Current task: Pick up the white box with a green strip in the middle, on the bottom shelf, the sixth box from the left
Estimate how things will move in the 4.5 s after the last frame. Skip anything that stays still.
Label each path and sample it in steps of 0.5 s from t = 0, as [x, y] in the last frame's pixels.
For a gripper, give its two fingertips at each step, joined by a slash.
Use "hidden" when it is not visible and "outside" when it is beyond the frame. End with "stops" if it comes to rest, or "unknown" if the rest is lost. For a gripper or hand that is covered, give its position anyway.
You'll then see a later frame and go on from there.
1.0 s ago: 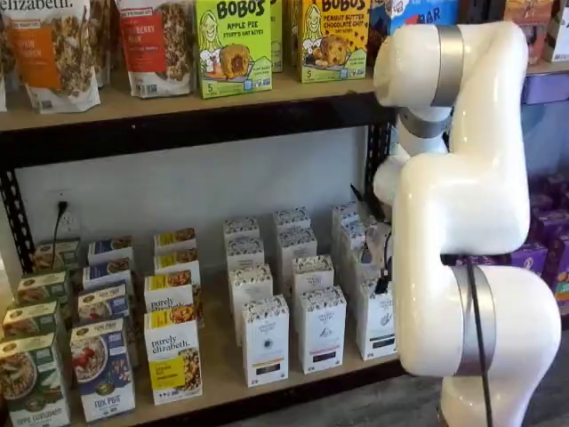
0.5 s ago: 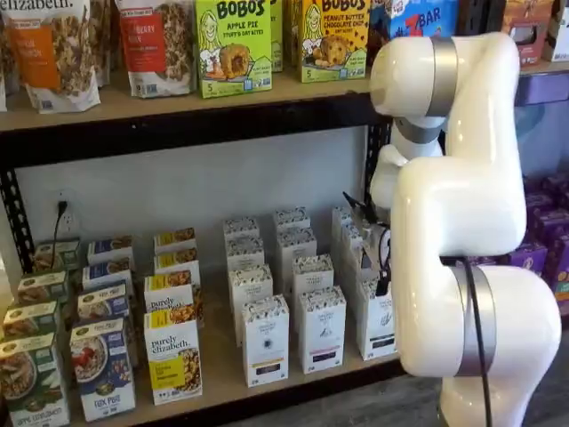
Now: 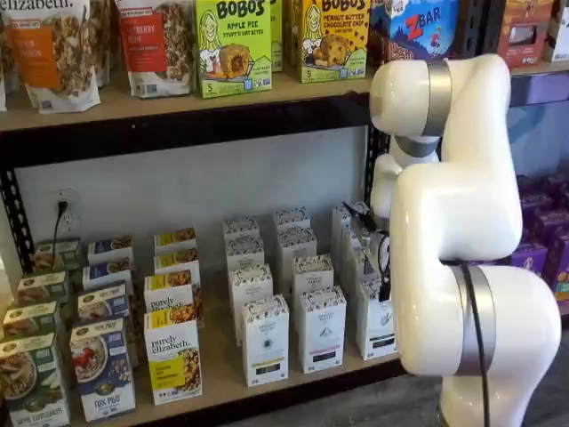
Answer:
robot gripper: [361, 285]/[405, 279] [360, 289]/[403, 283] [359, 293]/[402, 287] [361, 293]/[400, 287] [363, 293]/[397, 287] [363, 295]/[398, 289] [363, 297]/[399, 291] [362, 296]/[400, 291] [360, 294]/[399, 289] [356, 285]/[397, 280]

